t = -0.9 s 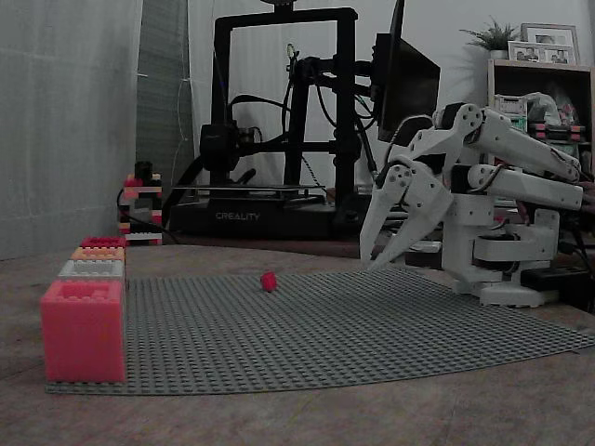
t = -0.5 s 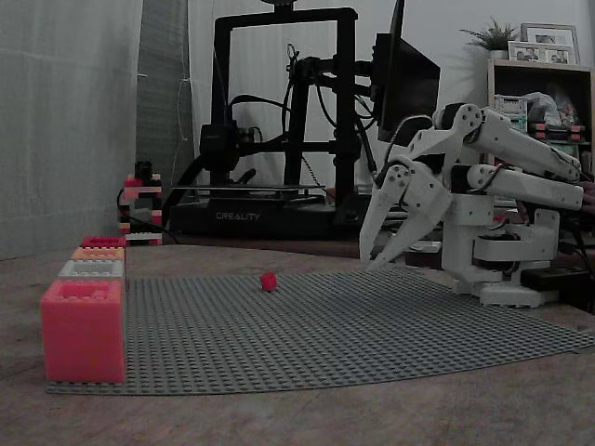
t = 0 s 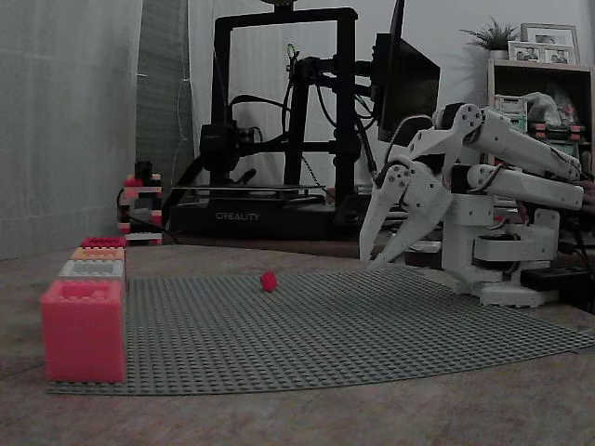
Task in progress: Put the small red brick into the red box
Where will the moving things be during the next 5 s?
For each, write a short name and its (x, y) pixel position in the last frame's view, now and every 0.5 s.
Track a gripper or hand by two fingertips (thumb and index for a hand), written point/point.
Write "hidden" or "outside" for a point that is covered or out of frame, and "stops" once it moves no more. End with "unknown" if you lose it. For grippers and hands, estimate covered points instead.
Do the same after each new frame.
small red brick: (269, 282) (269, 282) (269, 282) (269, 282) (269, 282) (269, 282) (269, 282) (269, 282) (220, 257) (171, 232) (126, 222)
human hand on the left: outside outside outside outside outside (501, 182)/(495, 189) (499, 185)/(493, 192) (496, 189)/(491, 195) (475, 182)/(470, 188) (454, 176)/(448, 181) (438, 167)/(432, 175)
human hand on the right: outside outside outside outside outside (557, 140)/(550, 142) (553, 139)/(546, 142) (549, 138)/(542, 141) (542, 139)/(536, 142) (536, 139)/(530, 143) (528, 141)/(524, 146)
gripper: (367, 268)/(367, 268) (367, 268)/(367, 268) (367, 268)/(367, 268) (357, 261)/(355, 260) (313, 244)/(302, 237) (288, 267)/(276, 262) (282, 276)/(266, 271) (280, 287)/(264, 282) (250, 266)/(245, 264) (164, 211)/(161, 207) (125, 229)/(123, 225)

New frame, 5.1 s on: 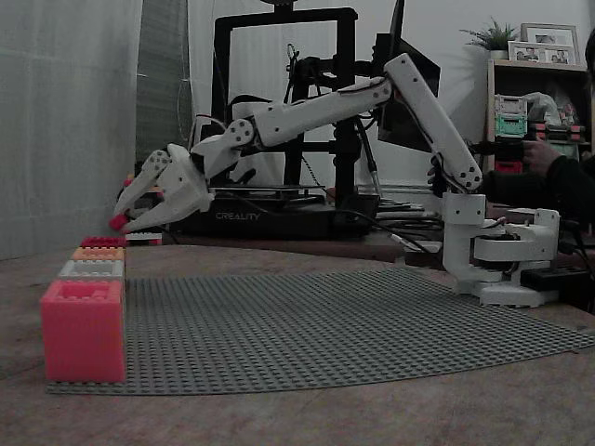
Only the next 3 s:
small red brick: (118, 222) (104, 239) hidden hidden hidden hidden hidden
human hand on the left: (435, 164)/(430, 174) (433, 166)/(428, 177) (471, 148)/(466, 154) outside outside outside outside
human hand on the right: (526, 142)/(522, 147) (523, 143)/(521, 149) (541, 135)/(535, 138) outside outside outside outside
gripper: (118, 228)/(116, 223) (108, 231)/(103, 221) (117, 211)/(117, 210) (264, 223)/(264, 223) (355, 260)/(355, 260) (367, 268)/(367, 268) (365, 265)/(365, 265)

